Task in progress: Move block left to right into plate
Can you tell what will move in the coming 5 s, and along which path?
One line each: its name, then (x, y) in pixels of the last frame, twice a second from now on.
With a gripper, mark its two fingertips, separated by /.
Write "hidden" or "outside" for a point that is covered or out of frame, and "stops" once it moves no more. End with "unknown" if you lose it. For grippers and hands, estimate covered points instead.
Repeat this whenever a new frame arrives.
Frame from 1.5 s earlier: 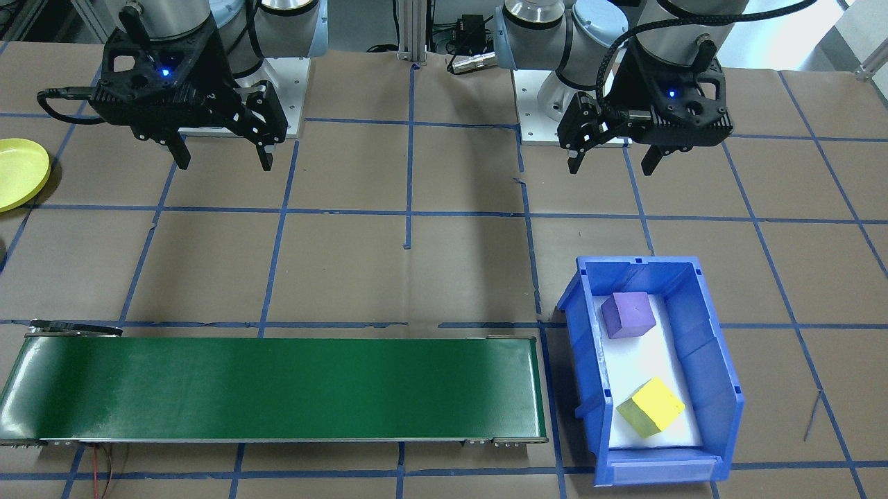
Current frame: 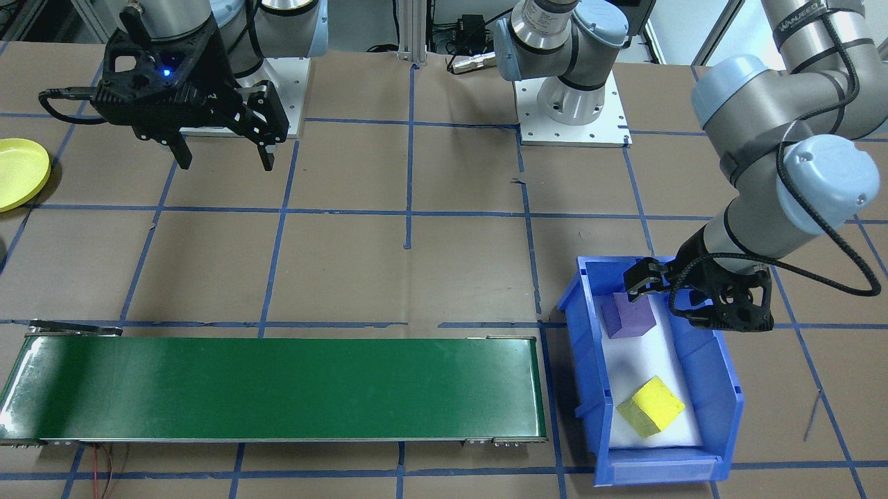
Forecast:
purple block: (629, 315) (629, 315) (629, 315) (631, 313) (639, 308) (596, 326) (526, 357) (482, 373) (467, 373) (448, 373) (426, 373)
left gripper: (187, 168)/(269, 171) (186, 168)/(268, 170) (184, 168)/(267, 169) (183, 168)/(266, 169) (183, 168)/(266, 169) (183, 168)/(266, 169) (183, 168)/(266, 169) (180, 169)/(264, 171) (175, 172)/(258, 175) (120, 178)/(207, 178) (53, 179)/(144, 178)
right gripper: (631, 297)/(690, 308) (623, 304)/(677, 313) (614, 311)/(664, 318) (612, 314)/(658, 319) (626, 305)/(668, 311) (581, 325)/(624, 329) (505, 359)/(552, 363) (466, 370)/(518, 375) (468, 355)/(525, 365) (540, 368)/(602, 378) (619, 397)/(684, 411)

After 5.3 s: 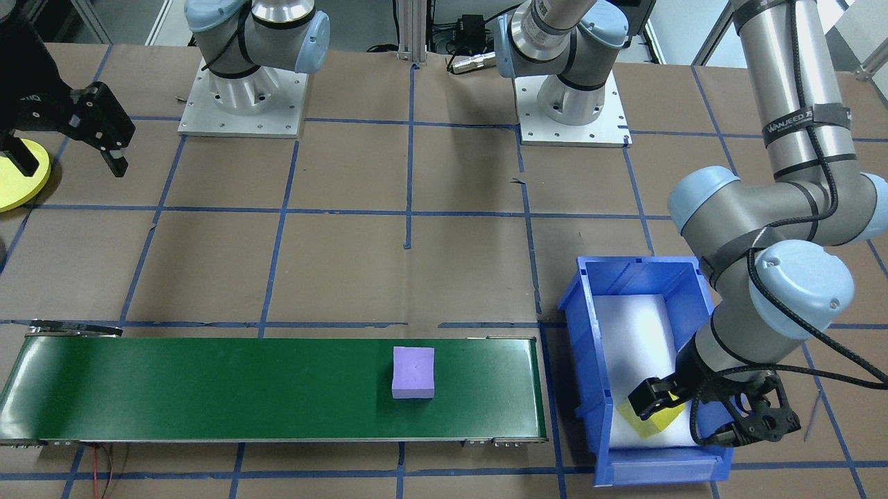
purple block: (413, 373) (392, 373) (369, 373) (347, 373) (325, 373) (303, 373) (282, 373) (261, 373) (240, 373) (219, 373) (197, 373)
yellow block: (651, 408) (653, 406) (659, 403) (664, 400) (660, 395) (613, 383) (566, 371) (527, 371) (499, 384) (485, 382) (471, 380)
left gripper: (29, 175)/(121, 176) (2, 172)/(77, 175) outside outside outside outside outside (1, 320)/(47, 307) (5, 320)/(54, 309) (27, 349)/(77, 339) (49, 379)/(100, 370)
right gripper: (638, 413)/(703, 432) (629, 419)/(691, 426) (636, 415)/(695, 420) (645, 409)/(700, 414) (642, 402)/(695, 406) (592, 385)/(644, 391) (542, 369)/(593, 376) (501, 367)/(552, 374) (476, 376)/(530, 380) (497, 352)/(556, 354) (518, 328)/(581, 329)

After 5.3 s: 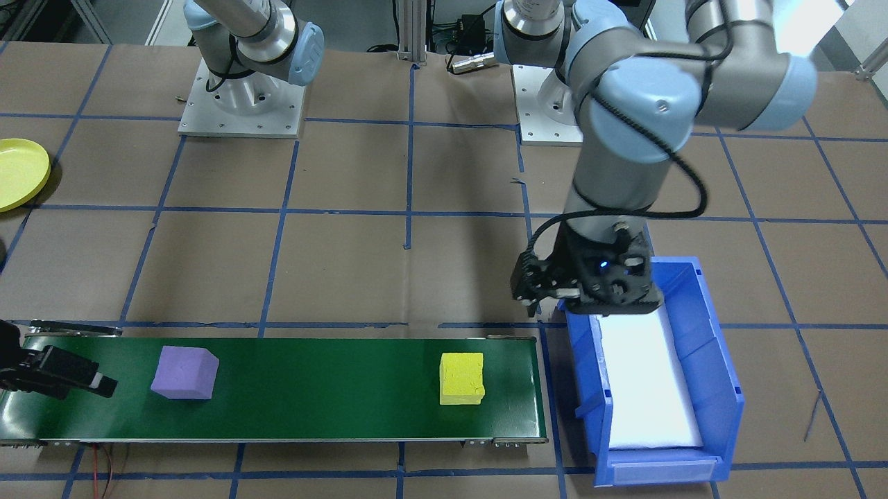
purple block: (185, 373) (163, 373) (141, 373) (88, 364) (28, 353) hidden hidden hidden hidden hidden hidden
yellow block: (462, 378) (440, 378) (419, 378) (396, 378) (374, 378) (352, 378) (330, 378) (307, 378) (285, 378) (262, 378) (239, 378)
left gripper: (62, 396)/(114, 388) (122, 390)/(164, 386) (114, 383)/(170, 376) (63, 369)/(119, 362) (4, 355)/(57, 346) outside outside outside outside outside outside
right gripper: (530, 313)/(597, 313) (575, 186)/(649, 181) (579, 167)/(652, 162) (583, 164)/(657, 160) (589, 164)/(663, 159) (614, 168)/(685, 162) (639, 172)/(707, 165) (605, 169)/(676, 165) (570, 166)/(645, 166) (547, 164)/(624, 166) (552, 163)/(628, 165)

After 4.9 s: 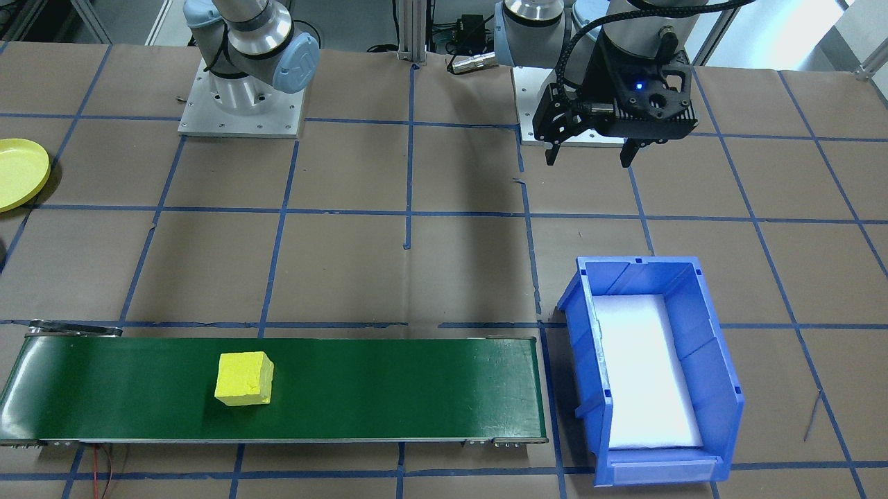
yellow block: (244, 378) (222, 378) (199, 378) (177, 378) (156, 377) hidden hidden hidden hidden (0, 182) (0, 182)
left gripper: outside outside (116, 368)/(186, 358) (137, 384)/(202, 376) (121, 380)/(179, 374) outside outside outside outside outside outside
right gripper: (549, 164)/(626, 166) (563, 161)/(638, 162) (575, 159)/(650, 158) stops

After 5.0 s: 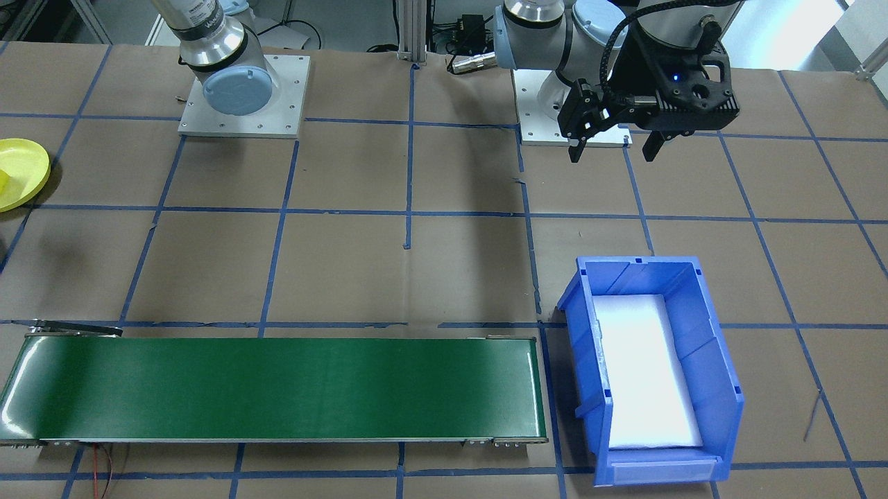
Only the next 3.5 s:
left gripper: outside outside outside outside outside (144, 166)/(225, 180) (151, 168)/(230, 181) (163, 170)/(238, 184)
right gripper: (574, 161)/(649, 161) (580, 153)/(654, 152) (586, 146)/(660, 143) (590, 141)/(664, 138) (591, 144)/(665, 141) stops

